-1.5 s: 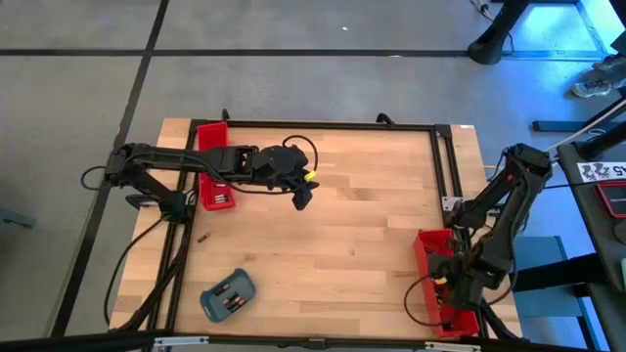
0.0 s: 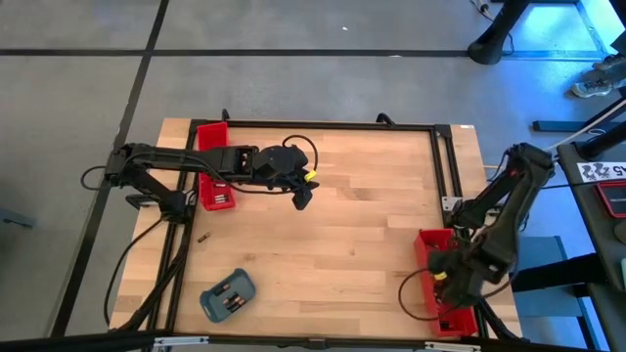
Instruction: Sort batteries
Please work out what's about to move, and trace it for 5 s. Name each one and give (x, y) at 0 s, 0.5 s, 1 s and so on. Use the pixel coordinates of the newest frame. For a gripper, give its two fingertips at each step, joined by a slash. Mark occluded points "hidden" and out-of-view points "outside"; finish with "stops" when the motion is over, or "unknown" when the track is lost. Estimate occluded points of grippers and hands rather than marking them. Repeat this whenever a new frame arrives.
robot's left gripper: (313, 175)/(318, 183) (311, 178)/(315, 186) (222, 217)/(229, 225) (202, 239)/(210, 244) (205, 237)/(213, 241) (202, 235)/(209, 240) (205, 239)/(212, 245) (224, 245)/(227, 247) (225, 243)/(233, 250) (236, 225)/(238, 237) (238, 219)/(239, 229)
robot's right gripper: (444, 289)/(446, 273) (406, 201)/(415, 190) (371, 187)/(380, 175) (354, 184)/(361, 171) (350, 181)/(357, 168) (350, 180)/(357, 167) (350, 180)/(357, 167) (349, 180)/(357, 168) (349, 181)/(357, 169) (349, 182)/(356, 169) (345, 184)/(352, 172)

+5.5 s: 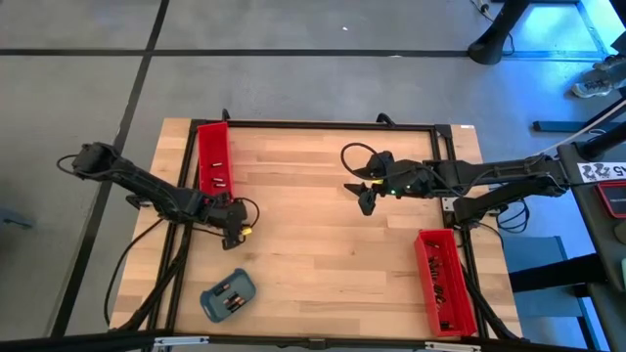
robot's left gripper: (242, 219)/(244, 226) (246, 224)/(246, 226) (289, 212)/(289, 213) (334, 217)/(335, 218) (337, 225)/(337, 227) (335, 226)/(335, 234) (315, 201)/(318, 211) (283, 198)/(287, 207) (281, 205)/(284, 214) (281, 202)/(284, 210) (298, 194)/(302, 202)
robot's right gripper: (344, 185)/(352, 173) (344, 186)/(351, 174) (347, 185)/(353, 173) (379, 217)/(384, 203) (394, 237)/(401, 223) (387, 240)/(393, 227) (362, 247)/(363, 232) (340, 251)/(339, 237) (340, 246)/(340, 242) (342, 244)/(342, 243) (381, 225)/(381, 224)

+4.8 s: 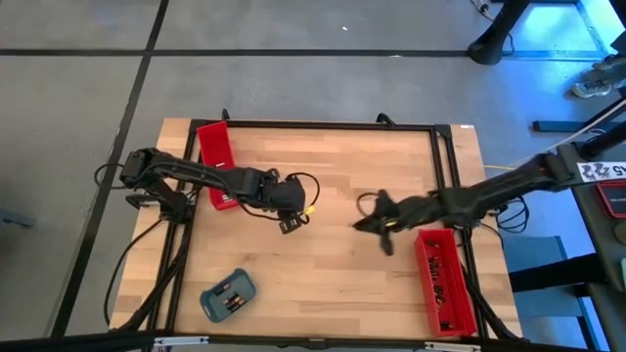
black and copper battery: hidden hidden hidden hidden hidden hidden hidden hidden (418, 240) (413, 244) (406, 253)
red bin with black batteries: (445, 283) (445, 283) (445, 283) (445, 282) (443, 281) (442, 281) (441, 280) (412, 273) (379, 243) (364, 218) (361, 210)
robot's left gripper: (290, 197)/(294, 206) (307, 182)/(311, 190) (308, 176)/(312, 184) (308, 179)/(312, 187) (308, 186)/(313, 194) (308, 186)/(312, 194) (301, 187)/(304, 196) (301, 189)/(302, 198) (295, 190)/(296, 199) (295, 191)/(295, 200) (290, 192)/(292, 201)
robot's right gripper: (352, 229)/(353, 227) (429, 240)/(429, 239) (442, 259)/(442, 258) (434, 267)/(435, 264) (440, 274)/(444, 262) (427, 269)/(438, 265) (417, 261)/(427, 260) (397, 253)/(398, 253) (368, 218)/(368, 218) (352, 195)/(355, 195) (340, 185)/(351, 186)

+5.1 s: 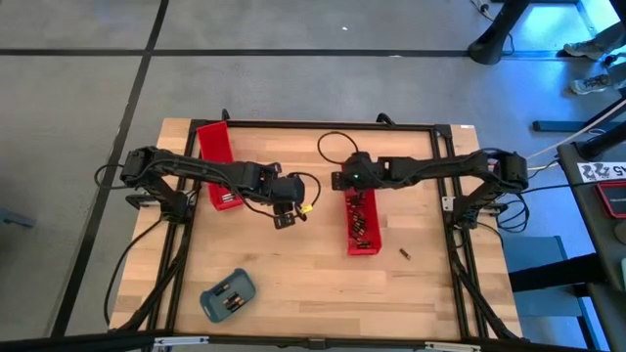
black and copper battery: (405, 254) (397, 262) (386, 272) (375, 283) (367, 291) (366, 297) (366, 297) (364, 302) (368, 301) stops
robot's left gripper: (288, 192)/(290, 201) (288, 198)/(291, 207) (289, 199)/(293, 207) (290, 198)/(292, 207) (280, 199)/(283, 208) (278, 209)/(280, 219) stops
robot's right gripper: (337, 183)/(348, 183) (338, 182)/(348, 178) (369, 203)/(377, 193) (375, 298)/(378, 283) (357, 296)/(362, 283) (364, 301)/(368, 288) (356, 289)/(362, 277) (357, 295)/(362, 282) (361, 306)/(365, 293) (366, 307)/(370, 294) (369, 298)/(370, 294)

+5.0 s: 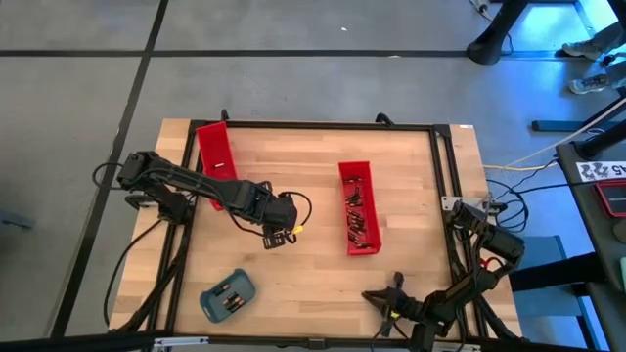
robot's left gripper: (277, 211)/(280, 220) (278, 211)/(280, 220) (287, 210)/(288, 219) (281, 199)/(282, 209) (280, 195)/(281, 205) (279, 195)/(280, 205) (279, 195)/(280, 205) (277, 191)/(279, 201) (244, 148)/(252, 153) (216, 145)/(234, 147) (224, 151)/(237, 152)
robot's right gripper: (369, 298)/(370, 294) (366, 297)/(366, 296) (357, 230)/(358, 229) (356, 194)/(357, 194) (353, 198)/(354, 196) (354, 203)/(355, 201) (353, 209)/(353, 206) (355, 207)/(358, 195) (384, 184)/(393, 174) (374, 173)/(383, 167) (366, 160)/(374, 153)

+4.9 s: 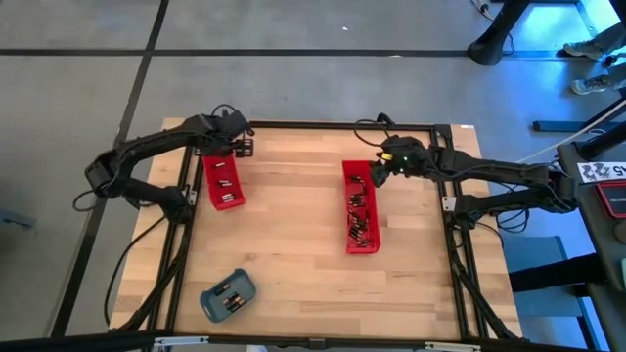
red bin with silver batteries: (220, 165) (225, 165) (241, 163) (260, 162) (274, 155) stops
red bin with black batteries: (361, 206) (361, 206) (361, 206) (361, 206) (361, 206) (361, 206) (361, 206) (362, 206) (361, 202) (350, 181) (338, 165)
robot's left gripper: (222, 151)/(236, 151) (237, 154)/(244, 153) (258, 159)/(258, 159) (275, 153)/(276, 153) (288, 147)/(289, 147) (288, 142)/(288, 142) (284, 140)/(292, 139) (283, 126)/(291, 125) (285, 119)/(293, 120) (281, 125)/(290, 127) (280, 123)/(289, 126)
robot's right gripper: (368, 163)/(377, 155) (367, 150)/(376, 142) (367, 148)/(376, 138) (367, 148)/(376, 138) (370, 142)/(379, 133) (369, 143)/(378, 134) (374, 152)/(384, 142) (373, 195)/(385, 189) (368, 201)/(375, 198) (360, 184)/(361, 184) (346, 156)/(346, 156)

